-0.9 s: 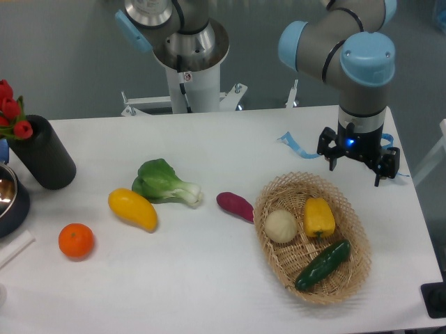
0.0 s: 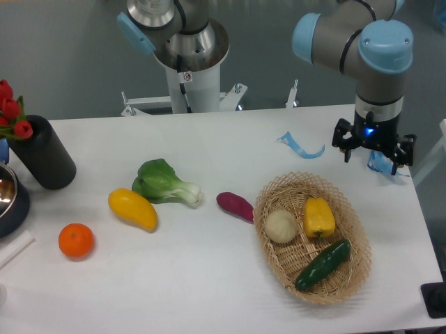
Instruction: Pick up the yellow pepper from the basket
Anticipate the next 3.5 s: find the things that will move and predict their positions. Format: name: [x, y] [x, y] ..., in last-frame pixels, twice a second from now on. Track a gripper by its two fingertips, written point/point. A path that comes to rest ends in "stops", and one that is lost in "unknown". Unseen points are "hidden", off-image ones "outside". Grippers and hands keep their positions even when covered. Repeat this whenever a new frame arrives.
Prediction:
gripper: [392, 171]/[349, 159] [383, 170]/[341, 162] [370, 172]/[329, 166] [353, 194]/[314, 189] [341, 216]/[303, 211] [338, 218]/[301, 213] [332, 220]/[306, 216] [329, 220]/[316, 218]

